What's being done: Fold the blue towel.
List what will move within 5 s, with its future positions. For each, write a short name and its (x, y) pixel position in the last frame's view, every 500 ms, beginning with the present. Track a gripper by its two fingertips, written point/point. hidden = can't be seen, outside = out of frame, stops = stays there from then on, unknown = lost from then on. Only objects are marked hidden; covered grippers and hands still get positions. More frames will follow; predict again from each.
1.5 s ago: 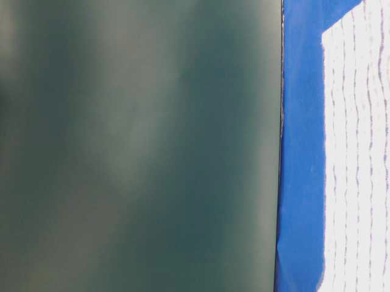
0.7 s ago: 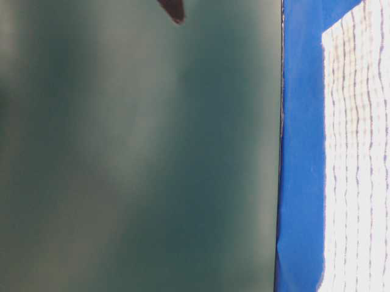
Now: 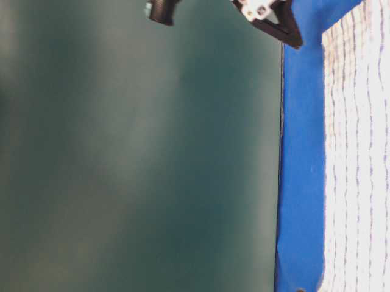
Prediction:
white towel with blue stripes: (360, 149) (359, 150) (358, 150) (356, 152) (357, 151) (371, 142) (378, 140) (381, 140) stops
right gripper: (297, 47)/(301, 44) (304, 48)/(307, 44) (311, 48)/(314, 45) (310, 50)/(313, 46) (312, 43)/(315, 40) outside outside outside outside (317, 10)/(329, 6) (328, 9)/(341, 6)

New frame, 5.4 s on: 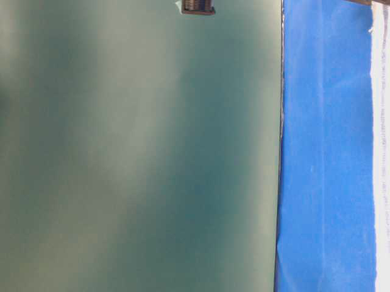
white towel with blue stripes: (382, 140) (382, 140) (378, 138) (353, 141) (319, 146) (316, 154) (312, 140) (300, 76) (296, 39) (317, 70) (340, 120)
left gripper: outside outside outside outside outside outside (245, 176)/(250, 178) (248, 50)/(253, 51) (256, 3)/(261, 3) (305, 57)/(310, 58) (356, 130)/(366, 132)
right gripper: (370, 4)/(389, 3) (373, 13)/(389, 13) (358, 8)/(367, 7) (350, 5)/(354, 3) outside (222, 32)/(226, 29) (207, 87)/(211, 84) (201, 109)/(205, 106) (208, 96)/(212, 93) (227, 110)/(230, 107) (238, 139)/(241, 135)

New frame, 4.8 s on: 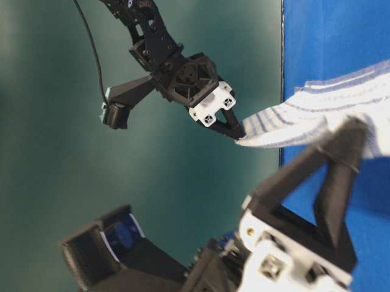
white towel with blue stripes: (338, 116) (344, 130) (349, 141) (349, 141) (349, 141) (349, 141) (349, 141) (348, 141) (347, 142) (339, 145) (341, 146)
left gripper: (355, 121)/(361, 123) (357, 147)/(376, 151) (335, 178)/(358, 184) (235, 225)/(244, 230) (231, 209)/(239, 213) (251, 186)/(256, 189) (291, 168)/(294, 171) (305, 165)/(308, 168) (305, 168)/(307, 171) (285, 173)/(288, 175) (295, 183)/(298, 185)
right gripper: (240, 137)/(244, 134) (233, 141)/(237, 137) (222, 129)/(227, 126) (203, 74)/(211, 71) (214, 62)/(220, 59) (239, 77)/(243, 73) (285, 97)/(289, 93) (304, 98)/(307, 95) (303, 98)/(305, 95) (286, 101)/(289, 98) (294, 98)/(297, 95)

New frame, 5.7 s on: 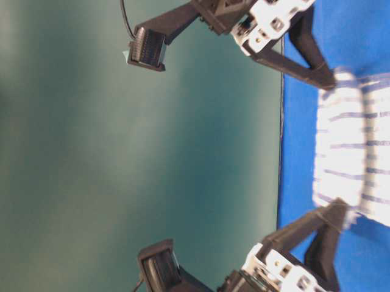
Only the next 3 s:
white towel with blue stripes: (355, 146) (368, 143) (367, 146) stops
left gripper: (339, 201)/(344, 204) (383, 225)/(387, 229) (385, 236)/(389, 239) (383, 226)/(389, 246) (258, 274)/(265, 281) outside outside
right gripper: (330, 88)/(334, 85) (370, 76)/(374, 72) (381, 72)/(387, 68) (369, 86)/(389, 78) (255, 58)/(268, 42) outside outside

